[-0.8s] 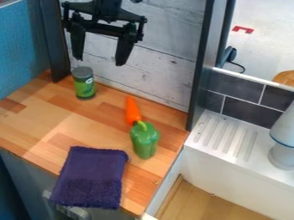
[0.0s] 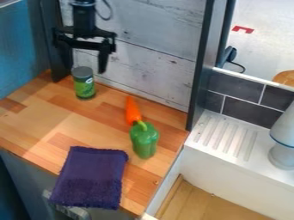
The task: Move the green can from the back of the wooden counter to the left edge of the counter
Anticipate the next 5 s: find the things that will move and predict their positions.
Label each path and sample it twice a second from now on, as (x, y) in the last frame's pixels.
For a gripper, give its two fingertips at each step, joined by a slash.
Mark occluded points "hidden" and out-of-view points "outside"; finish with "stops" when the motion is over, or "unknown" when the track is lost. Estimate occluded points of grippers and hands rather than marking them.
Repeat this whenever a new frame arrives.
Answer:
green can: (84, 83) (84, 83) (84, 83) (84, 83) (82, 83) (81, 82) (81, 82) (78, 84) (63, 92) (45, 101) (28, 110)
black robot gripper: (68, 70)/(101, 73) (64, 70)/(91, 76) (68, 63)/(94, 70) (73, 64)/(98, 70) (70, 67)/(95, 74) (68, 69)/(92, 76) (68, 69)/(90, 76) (65, 71)/(88, 77) (49, 79)/(73, 86) (31, 88)/(56, 95) (13, 97)/(38, 104)

